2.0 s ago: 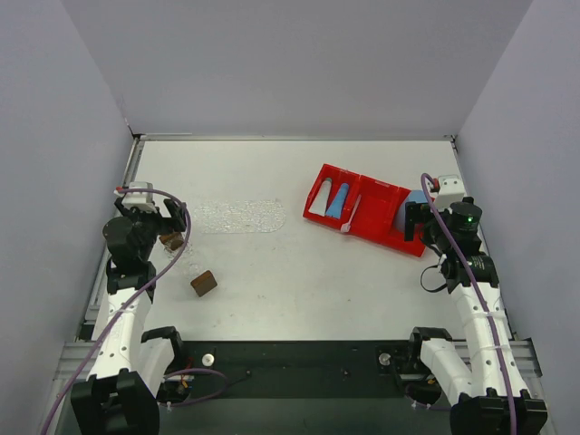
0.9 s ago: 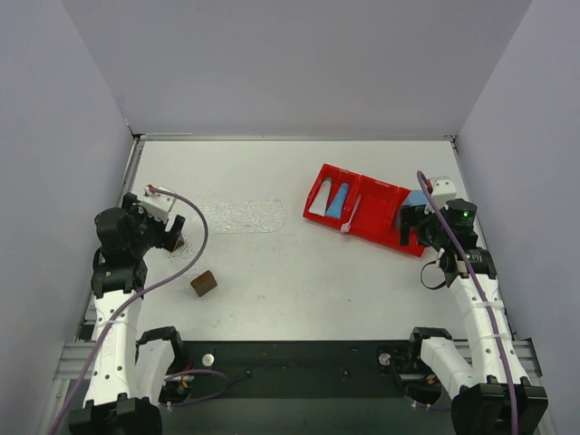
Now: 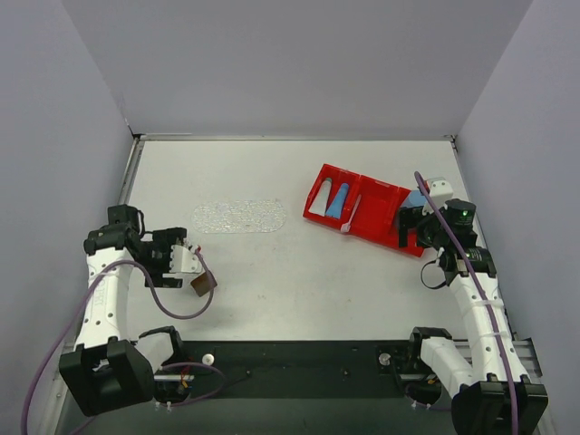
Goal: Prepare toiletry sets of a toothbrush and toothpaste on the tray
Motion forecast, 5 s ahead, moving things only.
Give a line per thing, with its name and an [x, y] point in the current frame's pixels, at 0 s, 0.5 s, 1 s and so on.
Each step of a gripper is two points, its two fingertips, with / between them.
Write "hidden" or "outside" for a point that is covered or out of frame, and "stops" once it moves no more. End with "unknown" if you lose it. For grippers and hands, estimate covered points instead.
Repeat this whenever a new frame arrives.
clear holder with brown wooden ends: [188, 262] [188, 262] [188, 262] [188, 262] [191, 267] [197, 275] [203, 278] stops
robot's left gripper: [177, 246]/[174, 279] [180, 246]/[174, 277] [175, 235]/[170, 266] [172, 228]/[167, 258] [171, 225]/[166, 254] [180, 245]/[175, 274] [187, 247]/[183, 273] [184, 234]/[185, 256] [174, 218]/[175, 249] [201, 220]/[201, 251] [201, 223]/[203, 250]

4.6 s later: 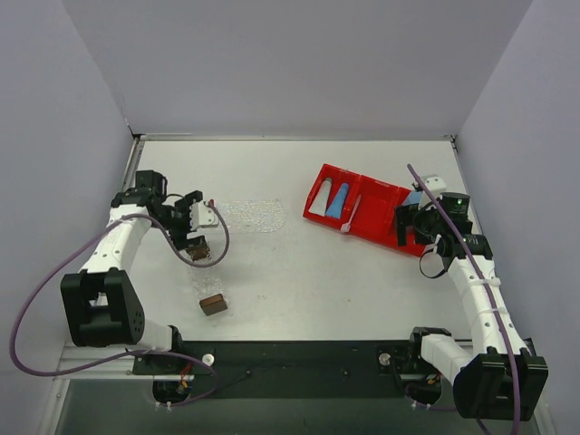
clear holder with brown wooden ends: [206, 276] [206, 276] [206, 276] [205, 276] [205, 276] [210, 268] [218, 236] [224, 220] [220, 213] stops
robot's left gripper: [200, 216]/[202, 245] [201, 226]/[203, 252] [199, 229]/[202, 252] [199, 241]/[202, 263] [197, 247]/[201, 261] [196, 244]/[203, 256] [194, 218]/[206, 227] [194, 212]/[208, 216] [189, 211]/[204, 212] stops

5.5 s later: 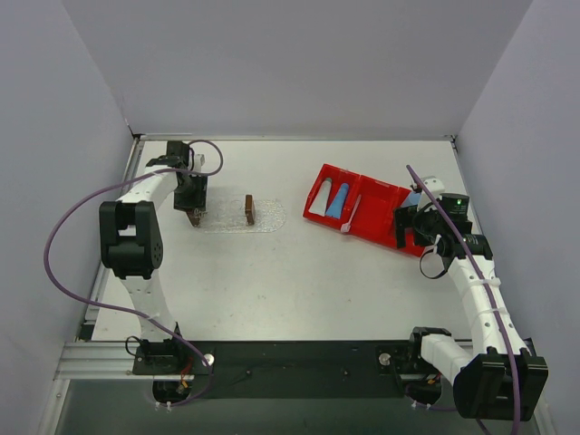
robot's left gripper: [191, 212]/[205, 211] [191, 212]/[206, 212] [190, 212]/[205, 212] [190, 210]/[205, 209] [189, 209]/[207, 209] [189, 208]/[207, 208] [188, 202]/[206, 202] [181, 180]/[201, 182] [187, 181]/[206, 185] [190, 182]/[209, 187] [193, 180]/[211, 186]
robot's right gripper: [395, 234]/[426, 228] [395, 234]/[426, 228] [394, 234]/[426, 228] [394, 234]/[426, 228] [395, 234]/[426, 227] [395, 234]/[426, 227] [394, 234]/[426, 227] [403, 227]/[436, 221] [407, 214]/[439, 209] [403, 210]/[434, 205] [407, 208]/[429, 205]

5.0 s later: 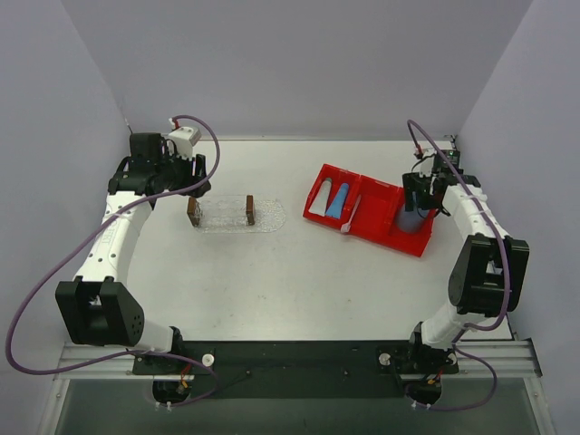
blue plastic cup: [412, 213] [415, 204] [405, 175] [362, 178] [342, 175] [328, 172] [326, 174] [324, 178] [304, 164] [284, 160] [270, 179]
robot's left gripper: [193, 180]/[211, 186] [195, 179]/[213, 184] [221, 160]/[235, 170] [269, 156]/[281, 177] [297, 164]/[306, 183] [302, 159]/[308, 177] [312, 176]/[312, 177] [309, 180]/[309, 181] [284, 168]/[284, 169] [262, 155]/[263, 155] [256, 180]/[257, 180]
robot's right gripper: [407, 208]/[428, 205] [411, 196]/[430, 195] [412, 168]/[432, 166] [377, 173]/[384, 172] [355, 169]/[355, 168] [348, 168]/[347, 166] [345, 173]/[345, 172] [346, 180]/[346, 179] [362, 172]/[364, 172] [366, 187]/[375, 186] [366, 199]/[377, 198]

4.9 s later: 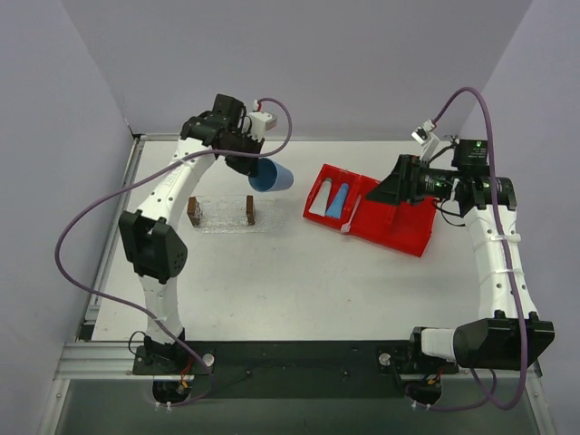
blue plastic cup: [270, 176] [271, 189] [270, 192] [269, 198] [267, 203] stops
robot's left gripper: [256, 173]/[256, 173] [259, 185]/[259, 185] [259, 186]/[259, 187] [259, 189]/[260, 190] [257, 195]/[257, 196] [254, 195]/[254, 196] [253, 197]/[253, 198] [255, 198]/[255, 199] [255, 199]/[256, 200] [253, 196]/[257, 200] [255, 188]/[261, 196]
robot's right gripper: [366, 196]/[377, 195] [366, 206]/[377, 204] [365, 211]/[377, 209] [365, 212]/[377, 210] stops

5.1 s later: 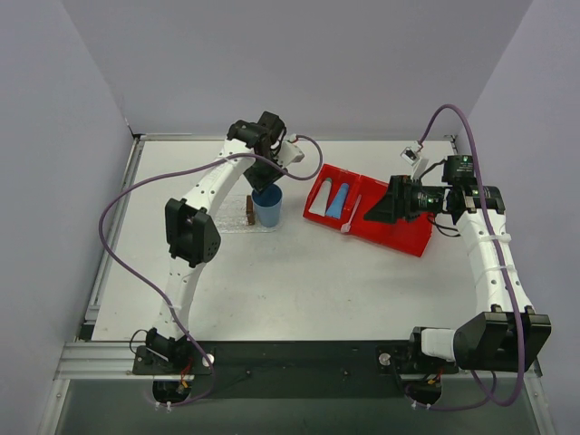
robot's left gripper: [254, 186]/[261, 194] [252, 184]/[259, 192] [248, 163]/[256, 174] [280, 171]/[289, 181] [314, 182]/[327, 195] [324, 186]/[337, 200] [329, 194]/[339, 207] [331, 197]/[340, 209] [330, 201]/[339, 215] [325, 200]/[335, 215] [324, 196]/[335, 210]
robot's right gripper: [364, 217]/[376, 214] [365, 217]/[377, 215] [368, 217]/[382, 215] [373, 218]/[392, 214] [379, 227]/[399, 223] stops

